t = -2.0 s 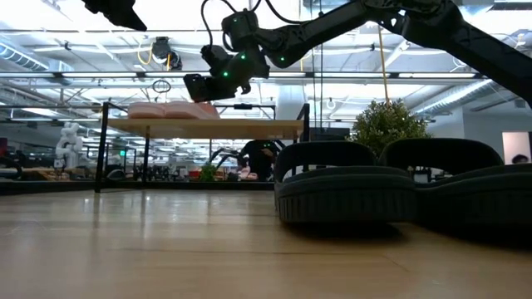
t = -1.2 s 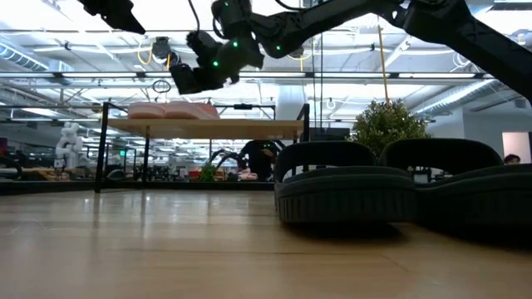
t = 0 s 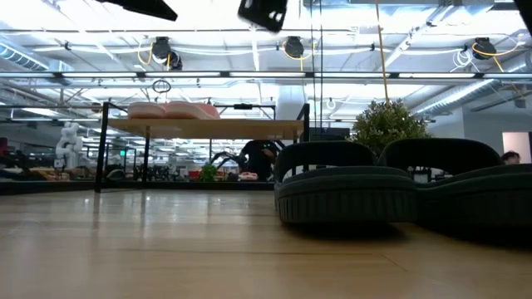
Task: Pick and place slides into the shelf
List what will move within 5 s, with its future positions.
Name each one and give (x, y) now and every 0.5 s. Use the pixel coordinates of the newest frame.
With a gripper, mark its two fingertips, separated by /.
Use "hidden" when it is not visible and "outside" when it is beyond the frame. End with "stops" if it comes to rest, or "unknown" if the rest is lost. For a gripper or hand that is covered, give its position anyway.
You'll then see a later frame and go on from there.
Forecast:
black slide sandal: (341, 183) (341, 183) (341, 183) (334, 183) (305, 178) (295, 156) (269, 26) (244, 8) (247, 45) (250, 95) (243, 102)
robot's left gripper: (178, 17)/(170, 13) (229, 22)/(219, 17) (316, 72)/(321, 85) (315, 141)/(322, 166) (307, 175)/(309, 186) (303, 128)/(303, 129) (272, 36)/(272, 37) outside (242, 51)/(242, 51) (248, 97)/(248, 97) (240, 103)/(240, 103)
robot's right gripper: (259, 11)/outside outside (346, 2)/(356, 2) outside outside outside outside outside outside (333, 6)/(341, 3) (335, 16)/(342, 14)

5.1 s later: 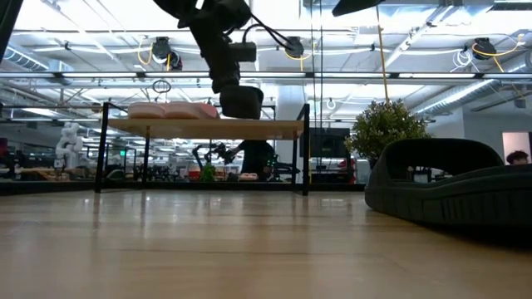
black slide sandal: (242, 102) (239, 105) (237, 108) (234, 109) stops
robot's left gripper: (240, 102)/(240, 102) (239, 108)/(239, 108) (235, 113)/(235, 113) (231, 112)/(231, 115) (230, 110)/(229, 115) (228, 108)/(227, 114) stops

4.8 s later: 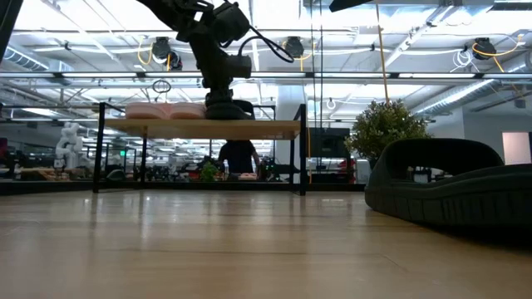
robot's left gripper: (229, 106)/(229, 112) (229, 102)/(229, 109) (234, 101)/(234, 107) (233, 101)/(235, 111) (234, 99)/(237, 112) (233, 97)/(239, 109) (232, 98)/(238, 109) (235, 100)/(241, 111) (238, 101)/(244, 111) (239, 97)/(242, 109) (234, 57)/(237, 70)

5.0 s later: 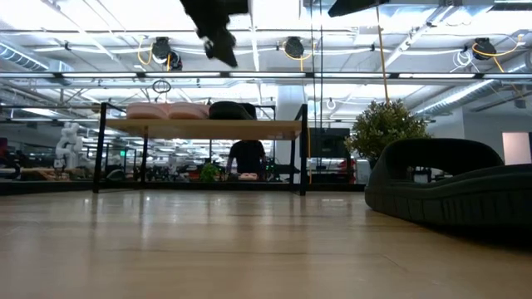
robot's left gripper: (234, 57)/(237, 70) (187, 18)/(192, 24) (180, 17)/(184, 22) (179, 18)/(183, 24) stops
robot's right gripper: (329, 14)/(337, 14) (384, 84)/(373, 89) (417, 137)/(401, 141) (429, 118)/(410, 129) (438, 140)/(421, 146) (432, 173)/(417, 169) (429, 156)/(415, 154) (440, 158)/(429, 156) (450, 161)/(441, 157) (445, 159)/(438, 154) (439, 154)/(435, 149)

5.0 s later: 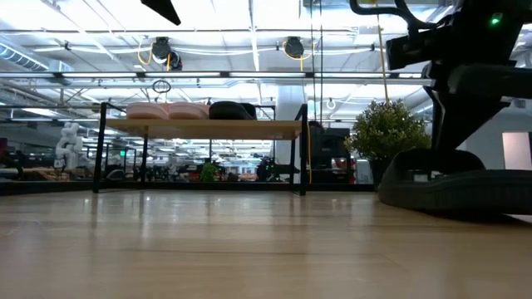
black slide sandal: (455, 185) (455, 186) (455, 186) (455, 185) (455, 185) (449, 184) (441, 184) (434, 177) (413, 130) (328, 79) (285, 61)
robot's left gripper: (177, 19)/(180, 25) (176, 19)/(180, 25) (176, 19)/(180, 25) (176, 19)/(180, 26) (176, 19)/(180, 26) (176, 19)/(180, 26) (176, 19)/(180, 26) (176, 19)/(180, 26) (166, 17)/(170, 28) (154, 8)/(158, 23) outside/(147, 14)
robot's right gripper: (439, 154)/(435, 149) (435, 152)/(435, 152) (437, 154)/(436, 153) (440, 161)/(437, 157) (445, 162)/(442, 157) (441, 157)/(440, 151) (432, 169)/(431, 162) (418, 161)/(418, 160) (401, 128)/(401, 128) (323, 60)/(323, 60) (292, 58)/(292, 58)

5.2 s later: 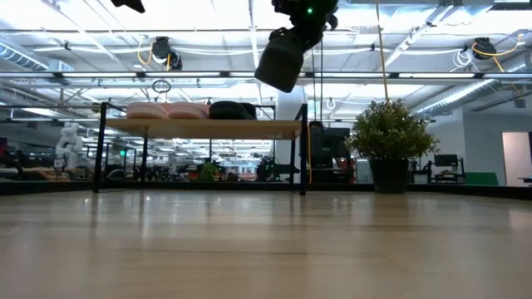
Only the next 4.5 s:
black slide sandal: (280, 63) (278, 57) (278, 83) (280, 96) (281, 102) (277, 108) (272, 111) stops
robot's right gripper: (290, 61)/(290, 61) (288, 58)/(288, 58) (282, 82)/(282, 82) (288, 94)/(288, 94) (286, 102)/(286, 102) (278, 108)/(278, 108) (271, 119)/(271, 119) (269, 120)/(272, 117) (265, 117)/(271, 112) (264, 118)/(272, 111)

